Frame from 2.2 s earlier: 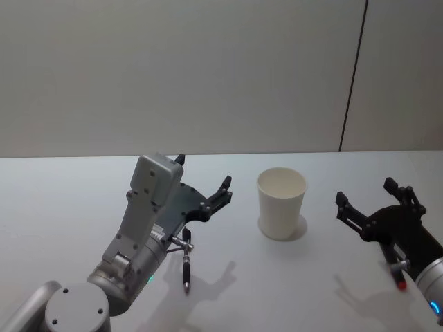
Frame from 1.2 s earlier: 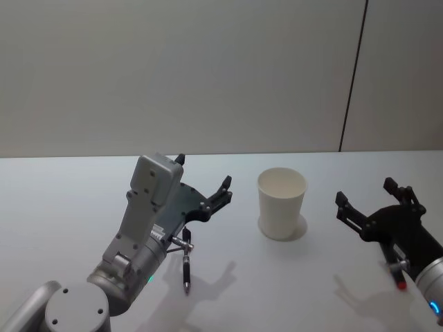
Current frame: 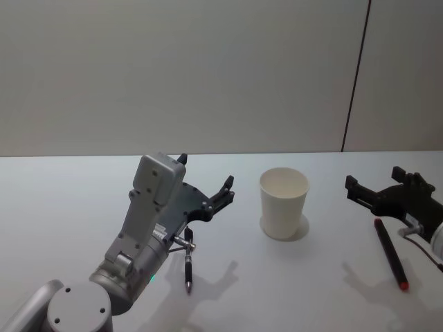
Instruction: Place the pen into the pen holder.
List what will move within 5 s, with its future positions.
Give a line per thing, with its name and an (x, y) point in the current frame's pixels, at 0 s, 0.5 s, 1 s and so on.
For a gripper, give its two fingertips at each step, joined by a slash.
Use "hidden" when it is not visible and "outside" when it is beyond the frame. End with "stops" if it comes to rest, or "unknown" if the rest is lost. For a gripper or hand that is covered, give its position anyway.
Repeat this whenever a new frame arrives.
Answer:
robot's right gripper: (347, 182)/(391, 171) (346, 187)/(389, 179) (342, 202)/(384, 196) (350, 211)/(392, 205) (368, 213)/(410, 208) (371, 215)/(412, 211) (363, 220)/(403, 217) (356, 225)/(395, 222) (355, 228)/(393, 225) (364, 228)/(388, 226) (379, 232)/(387, 232)

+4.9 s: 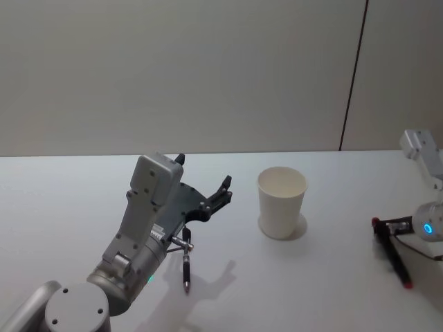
black marker with red ends: (392, 252) (395, 251) (395, 238) (391, 209) (384, 179) (374, 148) (358, 120) (325, 105) (289, 93) (275, 103) (274, 114)
robot's right gripper: (378, 232)/(387, 231) (382, 234)/(389, 233) (383, 218)/(390, 217) (379, 188)/(386, 186) (370, 155)/(378, 153) (359, 124)/(367, 121) (345, 96)/(354, 93) (318, 75)/(327, 70) (281, 74)/(289, 70) (266, 83)/(274, 80) (266, 94)/(274, 90)

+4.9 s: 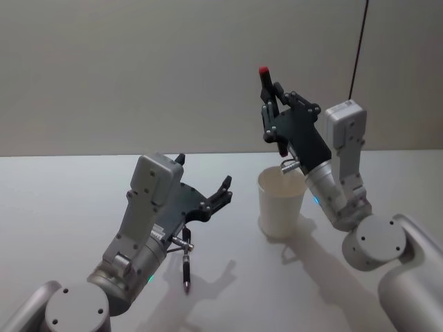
black marker with red ends: (273, 111) (278, 123) (280, 136) (273, 156) (276, 179) (279, 189) (291, 190) (287, 190) stops
robot's right gripper: (266, 91)/(274, 88) (270, 103)/(278, 99) (270, 114)/(277, 111) (259, 122)/(273, 115) (251, 131)/(283, 116) (255, 133)/(296, 114) (271, 129)/(312, 111) (298, 136)/(341, 120) (334, 150)/(379, 137) (360, 170)/(406, 158) (374, 185)/(421, 173)

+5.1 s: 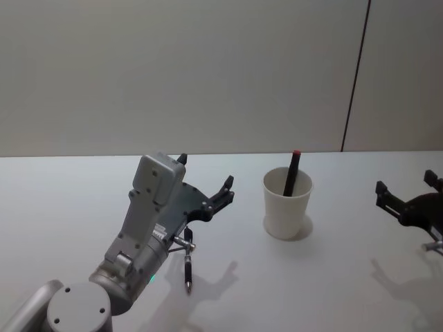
robot's left gripper: (182, 159)/(226, 182) (182, 159)/(226, 182) (181, 160)/(225, 182) (179, 161)/(223, 184) (166, 171)/(209, 191) (155, 181)/(198, 200) (151, 192)/(194, 211) (146, 202)/(189, 219) (146, 214)/(190, 230) (156, 226)/(199, 243) (160, 235)/(201, 253)
robot's right gripper: (377, 187)/(423, 175) (383, 192)/(430, 180) stops

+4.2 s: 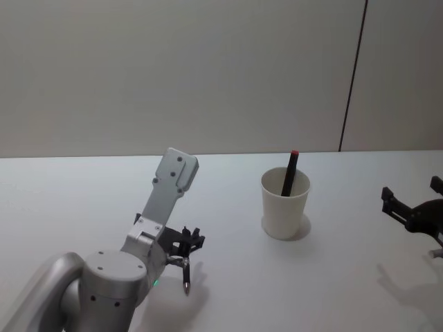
black and silver ballpoint pen: (186, 259) (186, 259) (186, 259) (186, 259) (186, 259) (186, 259) (181, 260) (173, 260) (179, 260) (178, 251) (174, 225)
robot's left gripper: (150, 219)/(193, 235) (158, 230)/(200, 248) (161, 237)/(202, 256) (163, 240)/(203, 259) (159, 244)/(200, 259) (153, 249)/(194, 262) (156, 253)/(189, 264) (167, 262)/(182, 267) (172, 266)/(180, 270) (169, 262)/(176, 265) (164, 241)/(170, 243)

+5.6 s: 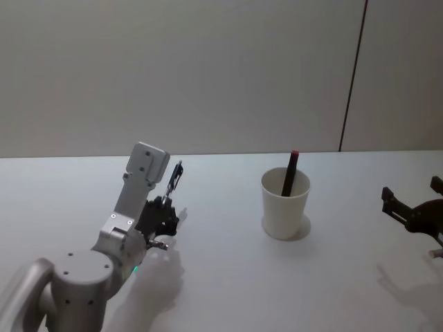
black and silver ballpoint pen: (168, 193) (180, 161) (199, 140) (219, 134) (248, 140) (265, 153) (282, 165) (293, 180) (300, 188) stops
robot's left gripper: (159, 203)/(165, 205) (166, 176)/(173, 178) (182, 158)/(189, 162) (203, 149)/(209, 154) (232, 157)/(236, 162) (253, 171)/(257, 176) (263, 179)/(268, 184) (273, 191)/(277, 197) (277, 200)/(281, 206) (278, 203)/(283, 209) (279, 204)/(283, 210)

